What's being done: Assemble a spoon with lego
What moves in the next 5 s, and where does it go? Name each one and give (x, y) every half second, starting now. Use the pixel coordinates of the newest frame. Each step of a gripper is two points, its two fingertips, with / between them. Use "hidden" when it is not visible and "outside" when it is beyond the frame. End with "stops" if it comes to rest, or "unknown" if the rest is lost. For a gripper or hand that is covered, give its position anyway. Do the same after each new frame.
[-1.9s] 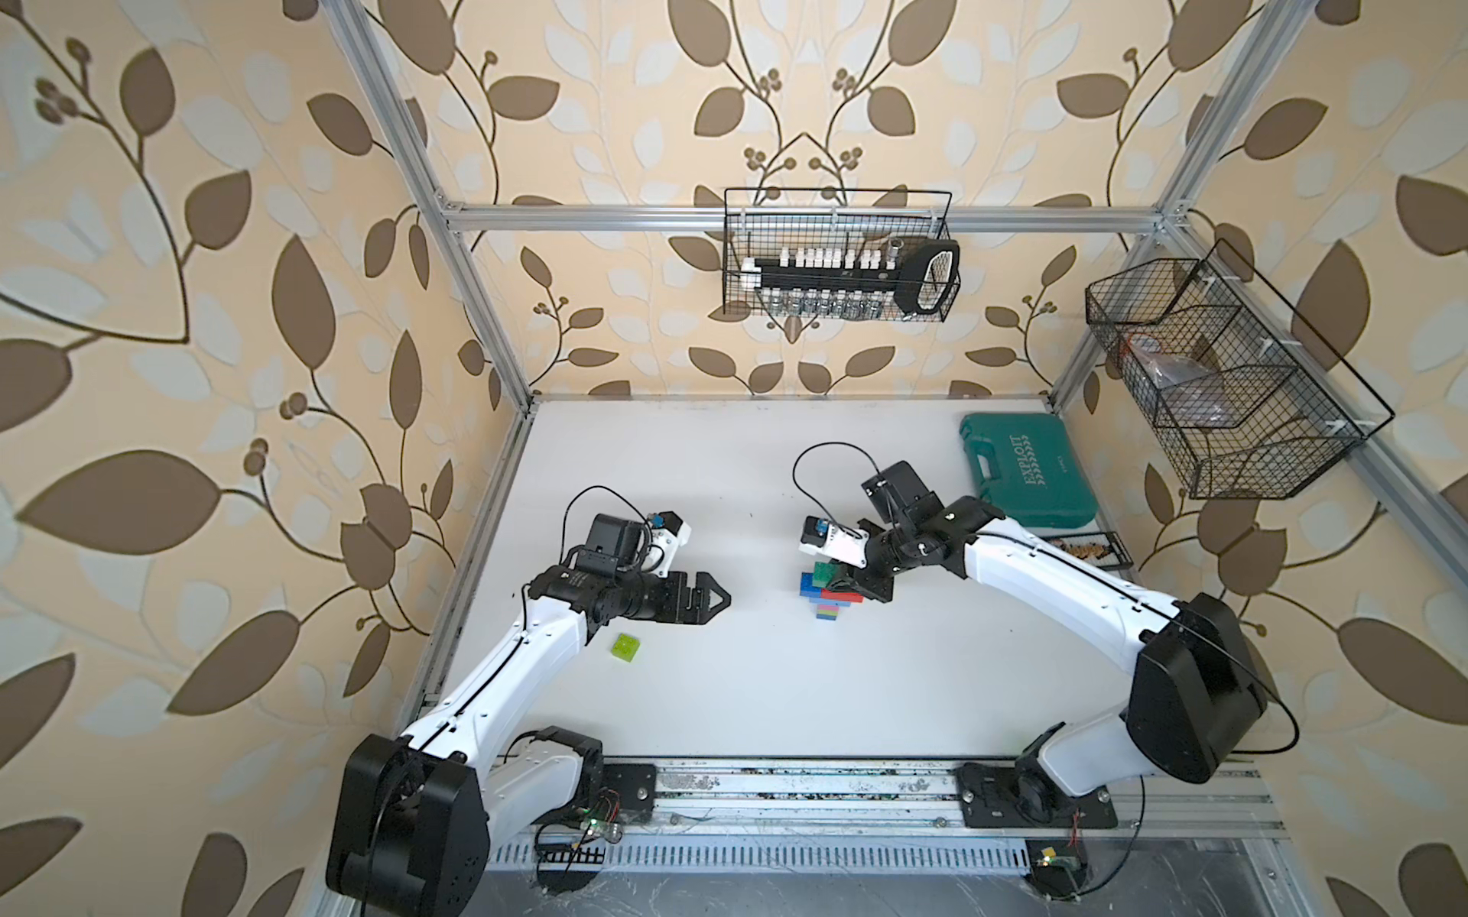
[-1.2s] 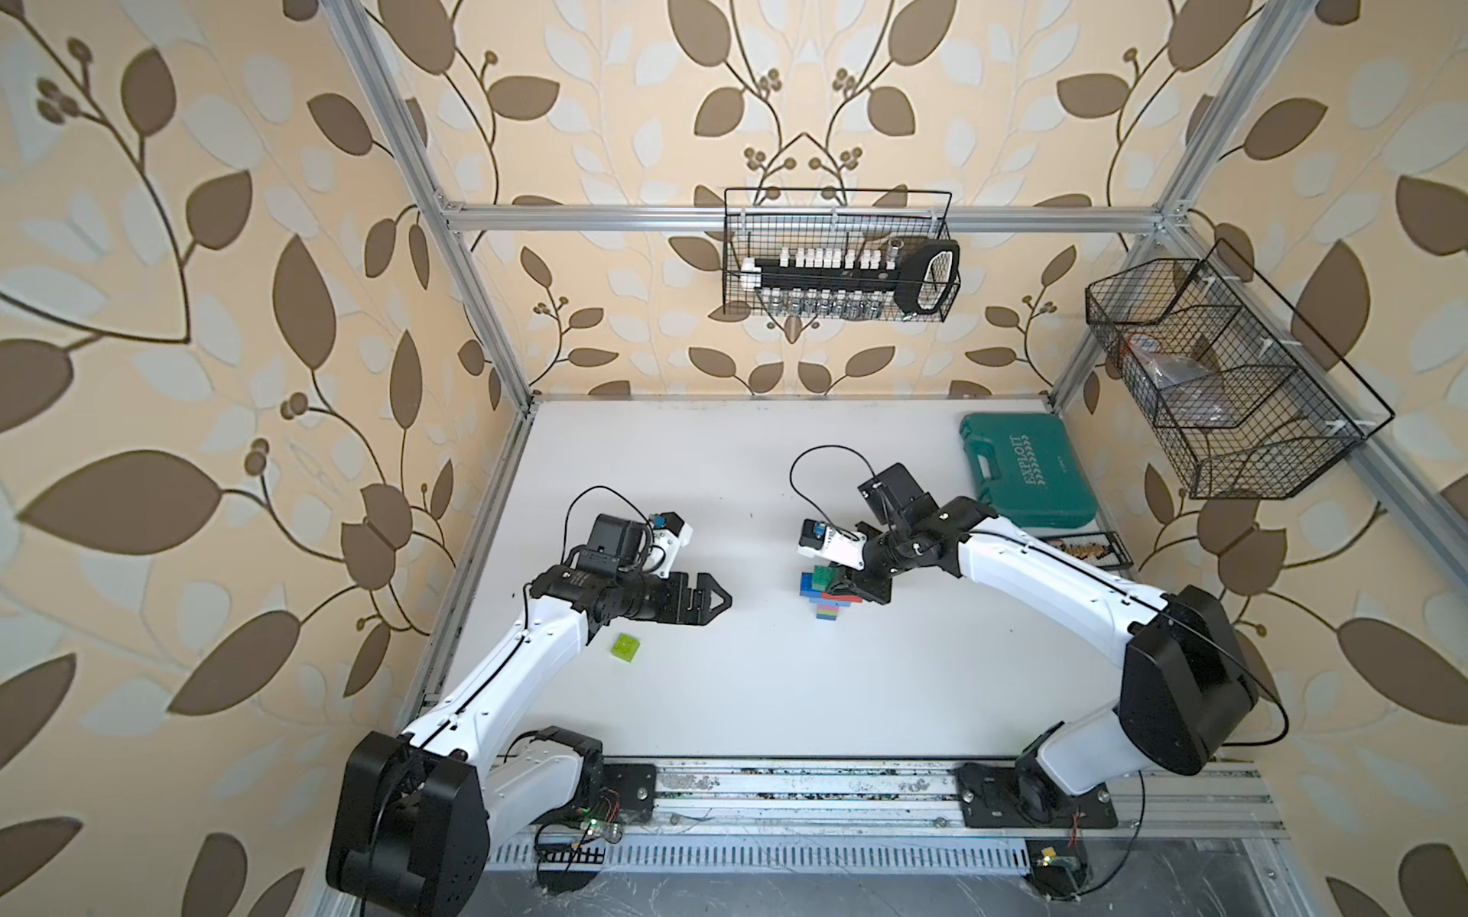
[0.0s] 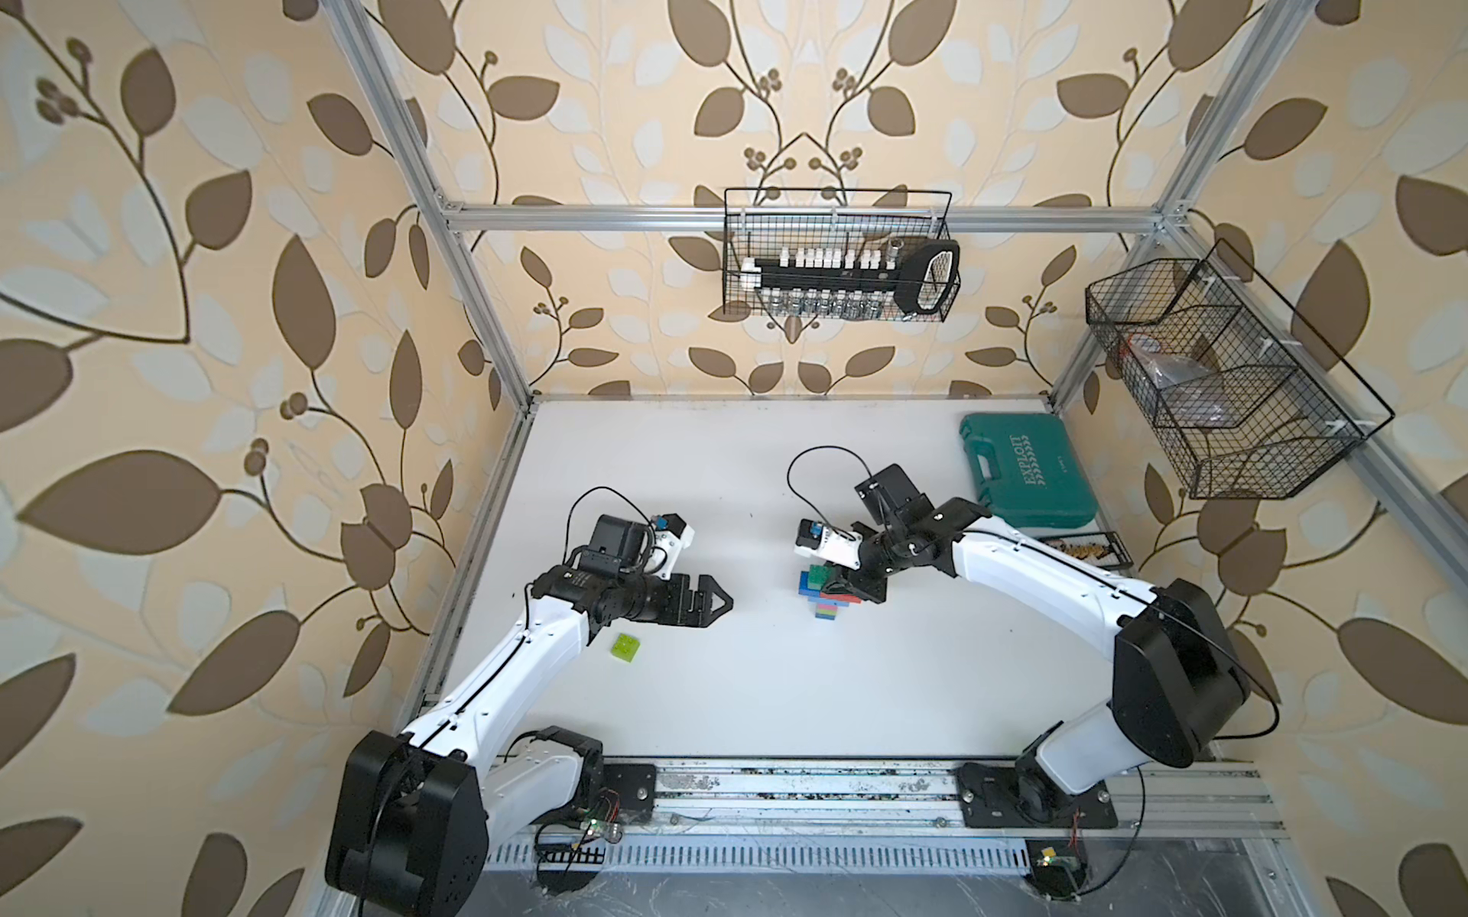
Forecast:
multicolored lego assembly: (826, 596) (827, 594) (830, 594) (825, 590) (819, 585) (812, 582) (805, 578) (796, 571) stops
dark green lego brick: (828, 578) (830, 576) (832, 575) (828, 571) (823, 567) (815, 565) (807, 562) (797, 555) stops
robot's left gripper: (684, 602)/(730, 604) (684, 602)/(730, 604) (684, 602)/(730, 604) (684, 603)/(730, 605) (684, 603)/(730, 605) (699, 585)/(742, 579) (707, 570)/(749, 564) (707, 570)/(749, 564) (703, 573)/(747, 568) (700, 569)/(744, 565) (682, 561)/(726, 554)
robot's right gripper: (825, 588)/(827, 574) (825, 586)/(827, 571) (829, 587)/(832, 573) (826, 583)/(830, 569) (813, 574)/(816, 560) (803, 570)/(806, 557) (806, 571)/(809, 558) (797, 569)/(801, 556) (787, 562)/(791, 550) (789, 563)/(793, 548) (809, 594)/(824, 552)

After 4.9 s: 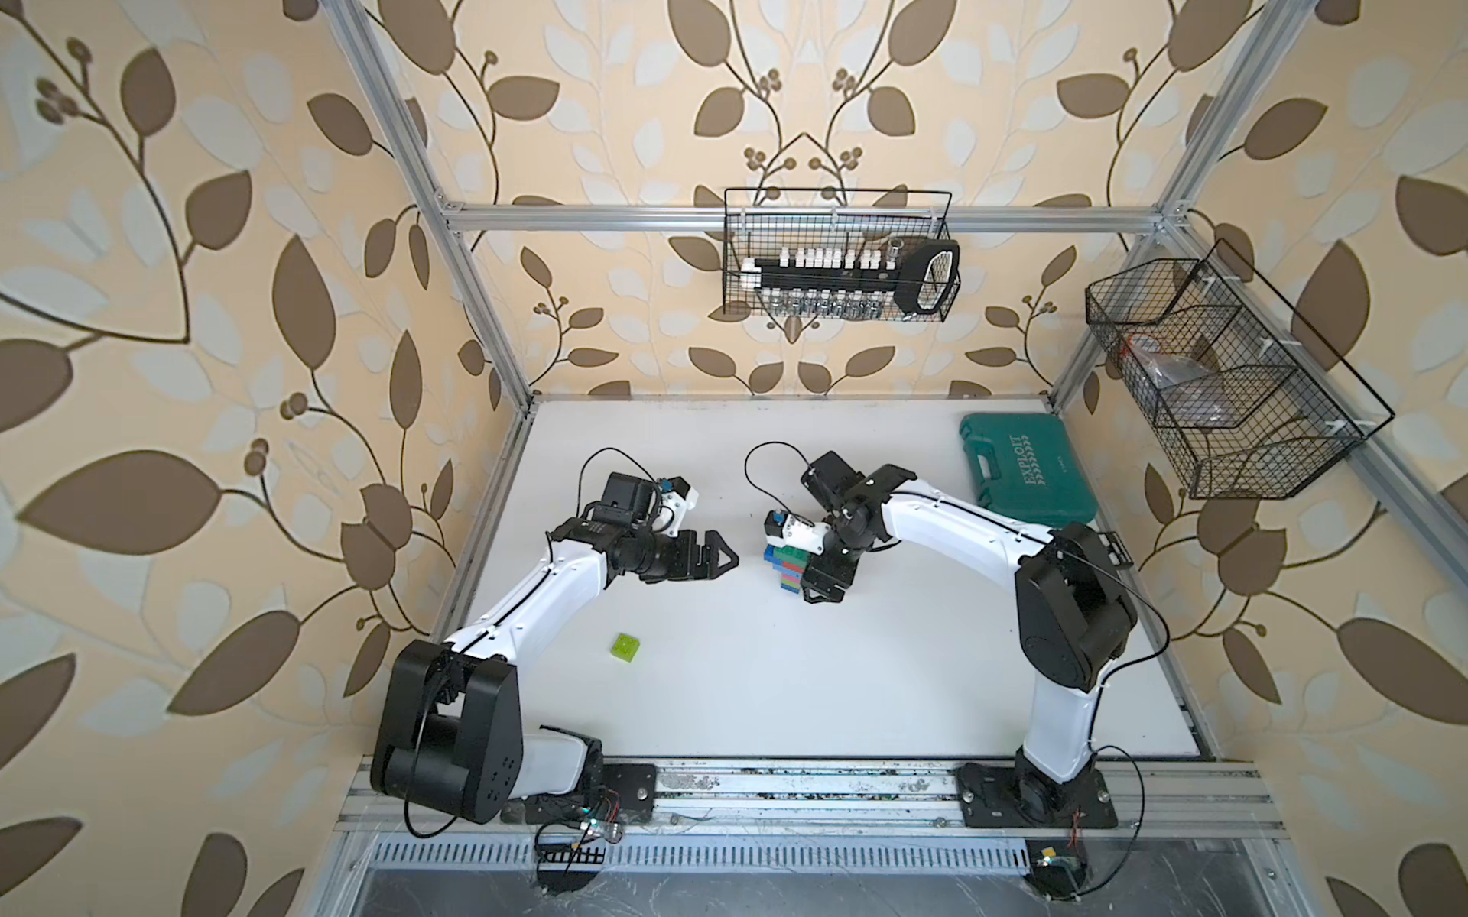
lime green lego brick: (624, 646) (624, 646) (624, 646) (623, 649) (639, 631) (727, 530) (805, 541) stops
robot's left gripper: (691, 565)/(735, 560) (601, 524)/(644, 502) (526, 553)/(561, 511) (525, 569)/(557, 524) (525, 567)/(557, 523) (583, 559)/(621, 528) (653, 564)/(694, 550) stops
robot's right gripper: (809, 598)/(822, 558) (791, 558)/(811, 507) (660, 654)/(680, 609) (616, 675)/(635, 637) (620, 658)/(627, 644) (723, 542)/(732, 529) (804, 550)/(811, 537) stops

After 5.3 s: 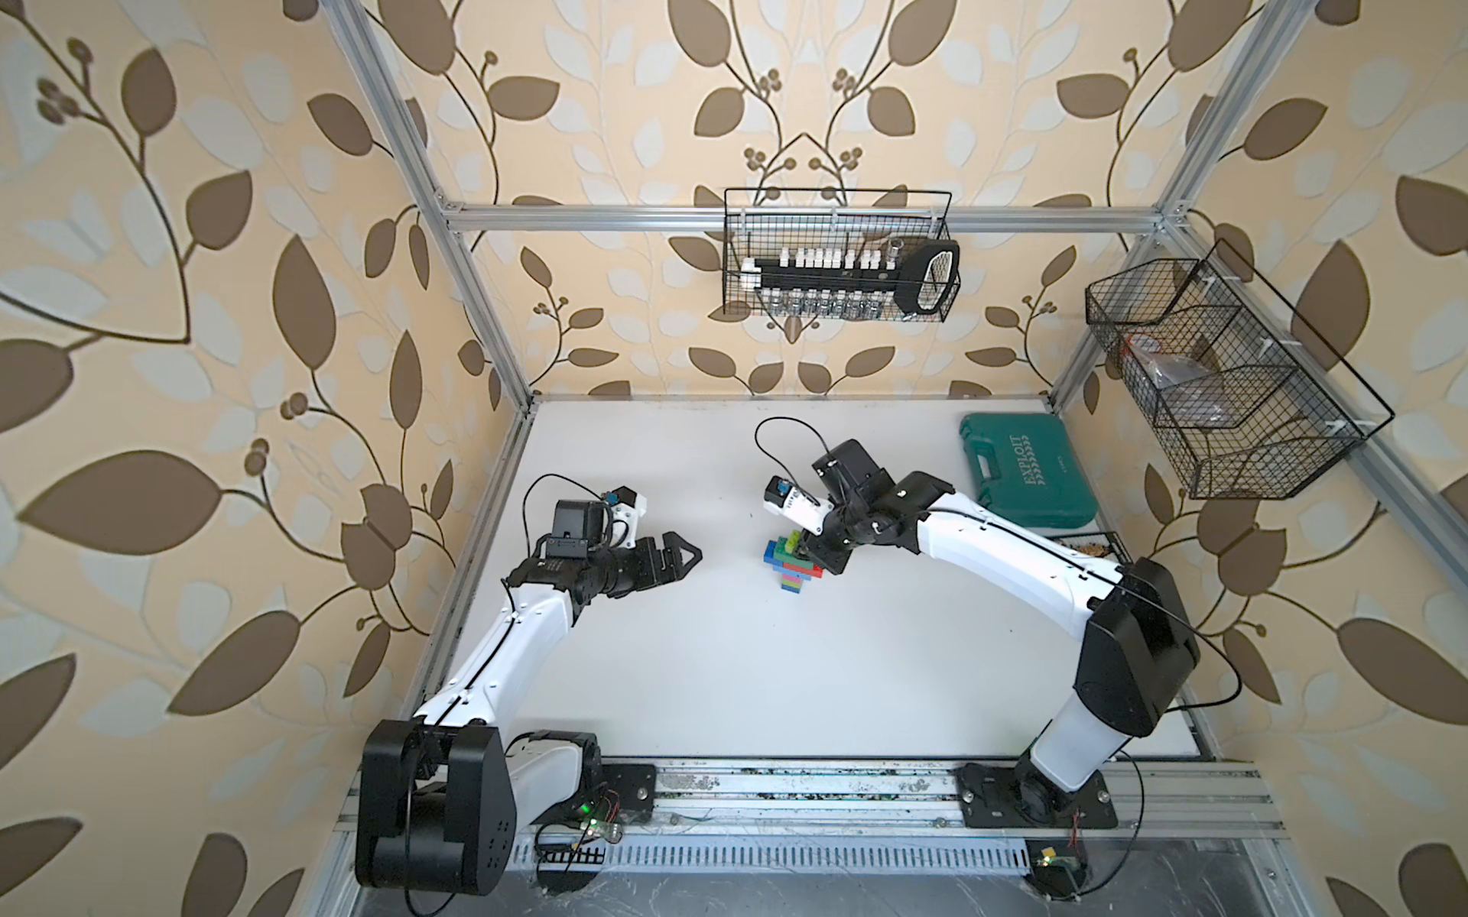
multicolored lego assembly: (794, 566) (792, 565) (787, 562) (780, 559) (773, 556) (773, 556) (779, 556) (778, 550) (768, 539) stops
dark green lego brick: (794, 552) (793, 552) (789, 548) (782, 545) (776, 542) (776, 542) (782, 541) (776, 532) (755, 516) stops
lime green lego brick: (798, 543) (795, 543) (791, 541) (785, 538) (778, 535) (778, 535) (785, 534) (779, 523) (752, 507) stops
robot's left gripper: (656, 569)/(700, 555) (657, 569)/(700, 555) (657, 570)/(701, 557) (657, 571)/(700, 558) (657, 573)/(700, 559) (658, 573)/(701, 560) (657, 573)/(701, 560) (657, 575)/(701, 562) (656, 572)/(700, 559) (590, 542)/(644, 532) (562, 562)/(614, 548)
robot's right gripper: (796, 553)/(803, 540) (795, 554)/(801, 541) (788, 552)/(794, 539) (783, 544)/(790, 532) (780, 540)/(787, 529) (779, 551)/(790, 535) (805, 558)/(820, 541) (797, 550)/(817, 527) (773, 517)/(794, 495) (907, 502)/(962, 488) (959, 541)/(1016, 545)

